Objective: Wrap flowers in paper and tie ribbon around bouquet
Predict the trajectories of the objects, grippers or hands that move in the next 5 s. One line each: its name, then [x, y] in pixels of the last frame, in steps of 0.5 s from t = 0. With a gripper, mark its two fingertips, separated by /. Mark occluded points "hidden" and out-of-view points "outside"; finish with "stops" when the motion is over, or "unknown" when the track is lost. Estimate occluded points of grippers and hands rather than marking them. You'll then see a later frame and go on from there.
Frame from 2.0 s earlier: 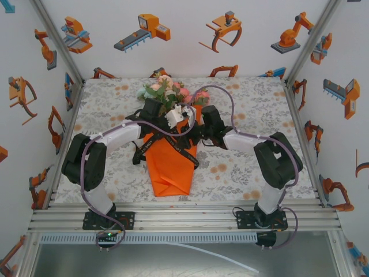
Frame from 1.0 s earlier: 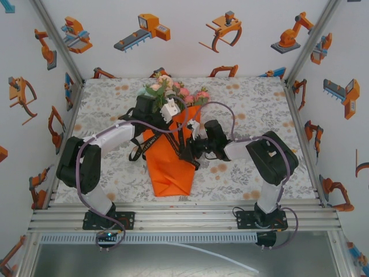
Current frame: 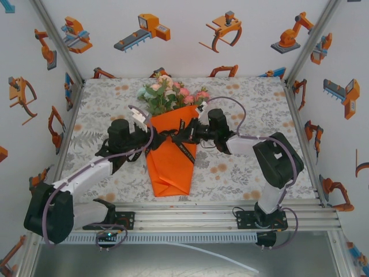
robot's left gripper: [157, 124]/[165, 130] [170, 131]/[177, 137] [177, 131]/[177, 131] [176, 129]/[176, 129] [174, 129]/[174, 129] [168, 129]/[170, 127] [136, 125]/[146, 124] [142, 143]/[151, 143] [113, 142]/[123, 135] [122, 159]/[128, 149] [110, 142]/[110, 142]
robot's right gripper: [178, 129]/[178, 129] [177, 124]/[177, 124] [177, 123]/[177, 123] [187, 128]/[192, 129] [178, 142]/[184, 138] [175, 131]/[175, 131] [195, 132]/[195, 132] [197, 132]/[197, 132] [198, 132]/[198, 132] [198, 132]/[198, 132] [224, 115]/[224, 115]

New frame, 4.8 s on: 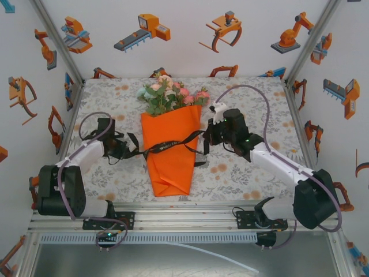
orange-wrapped flower bouquet: [172, 136] [173, 130] [174, 125] [175, 123] [175, 123] [175, 123] [175, 123] [174, 120] [173, 117] stops
black printed ribbon: [167, 146] [167, 148] [169, 150] [171, 150] [172, 149] [174, 149] [175, 149] [179, 148] stops
robot's left gripper: [119, 148]/[119, 148] [94, 145]/[94, 145] [77, 157]/[77, 157] [95, 142]/[100, 131] [139, 125]/[153, 129] [146, 131]/[160, 141] [158, 140]/[172, 151] [166, 140]/[166, 140] [151, 140]/[151, 140] [155, 125]/[164, 128] [130, 121]/[144, 121]
robot's right gripper: [204, 126]/[204, 126] [246, 119]/[246, 119] [276, 143]/[276, 143] [269, 131]/[274, 141] [199, 141]/[208, 132] [193, 142]/[193, 142] [190, 137]/[190, 137] [191, 138]/[191, 138] [213, 142]/[213, 142] [214, 132]/[221, 134] [209, 150]/[218, 149]

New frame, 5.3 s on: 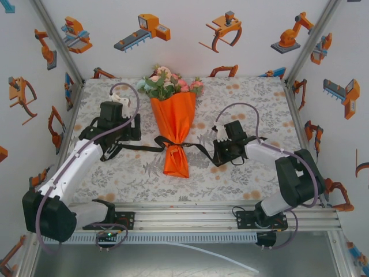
robot's left gripper: [121, 122]/[137, 123] [138, 129]/[149, 137] [147, 136]/[155, 146] [153, 139]/[155, 142] [153, 126]/[155, 128] [157, 131]/[166, 131] [163, 138]/[171, 139] [162, 137]/[163, 137] [161, 114]/[161, 114] [179, 117]/[179, 117] [187, 127]/[187, 127]
robot's right gripper: [212, 153]/[212, 153] [226, 124]/[226, 124] [230, 121]/[230, 121] [231, 122]/[231, 122] [232, 122]/[232, 122] [232, 122]/[232, 122] [232, 122]/[232, 122] [232, 123]/[232, 123] [236, 127]/[236, 127] [222, 127]/[222, 127] [184, 110]/[184, 110]

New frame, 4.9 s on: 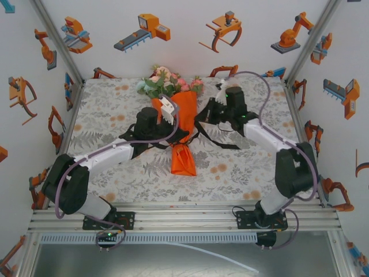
black printed ribbon: [178, 141] [172, 139] [167, 140] [165, 139] [163, 139] [162, 139] [162, 140] [162, 140] stops
robot's left gripper: [186, 125]/[186, 125] [187, 127]/[187, 127] [181, 120]/[181, 120] [181, 117]/[182, 117] [162, 104]/[170, 105] [174, 115]/[180, 117] [167, 119]/[169, 119] [181, 134]/[182, 133] [189, 142]/[196, 138] [181, 137]/[191, 137] [167, 127]/[179, 127]
robot's right gripper: [198, 109]/[198, 109] [183, 103]/[189, 105] [189, 130]/[197, 129] [182, 122]/[184, 121] [186, 123]/[186, 123] [186, 124]/[186, 124] [190, 123]/[190, 123] stops

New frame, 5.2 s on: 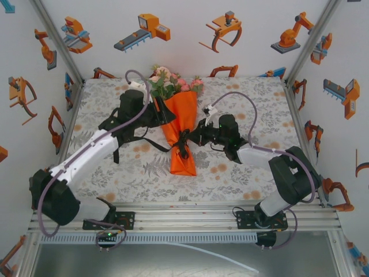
robot's left gripper: [162, 109]/[171, 107] [171, 122]/[178, 120] [176, 127]/[177, 126] [174, 125]/[174, 125] [174, 124]/[174, 124] [158, 129]/[158, 129] [157, 127]/[164, 126] [171, 122]/[176, 123] [176, 138]/[179, 138] [173, 132]/[179, 132] [176, 133]/[180, 132]
robot's right gripper: [188, 127]/[188, 127] [180, 129]/[180, 129] [180, 131]/[180, 131] [189, 127]/[193, 127] [190, 143]/[196, 145] [202, 138]/[202, 138] [194, 145]/[194, 145] [189, 143]/[189, 143] [186, 149]/[186, 149] [181, 165]/[181, 165] [181, 164]/[181, 164]

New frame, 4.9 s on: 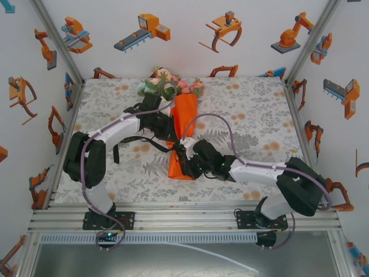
robot's left gripper: [175, 132]/[179, 132] [164, 131]/[168, 130] [174, 136]/[176, 135] [177, 115]/[184, 114] [185, 133]/[194, 132] [189, 141]/[196, 140] [189, 139]/[189, 139] [177, 137]/[177, 137] [174, 142]/[174, 142] [162, 138]/[170, 138] [166, 136]/[172, 135]
robot's right gripper: [181, 165]/[181, 165] [182, 163]/[182, 163] [185, 161]/[185, 161] [192, 157]/[192, 157] [193, 157]/[193, 157] [193, 156]/[193, 156] [194, 156]/[194, 156] [195, 143]/[195, 143] [179, 129]/[179, 129] [175, 142]/[175, 142] [176, 143]/[176, 143]

